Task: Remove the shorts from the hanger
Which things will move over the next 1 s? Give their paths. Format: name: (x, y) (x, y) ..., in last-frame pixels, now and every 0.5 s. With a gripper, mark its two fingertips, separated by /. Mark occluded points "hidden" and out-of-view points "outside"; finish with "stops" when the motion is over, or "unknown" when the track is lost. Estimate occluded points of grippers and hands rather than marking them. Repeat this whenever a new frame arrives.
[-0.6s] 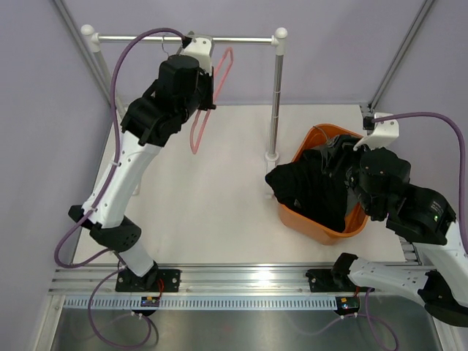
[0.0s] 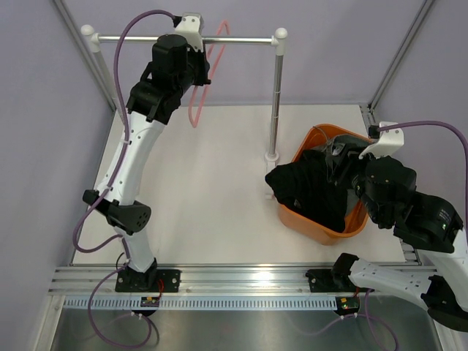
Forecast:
robot's left gripper: (207, 65)/(208, 66) (213, 69)/(214, 69) (204, 73)/(218, 76)

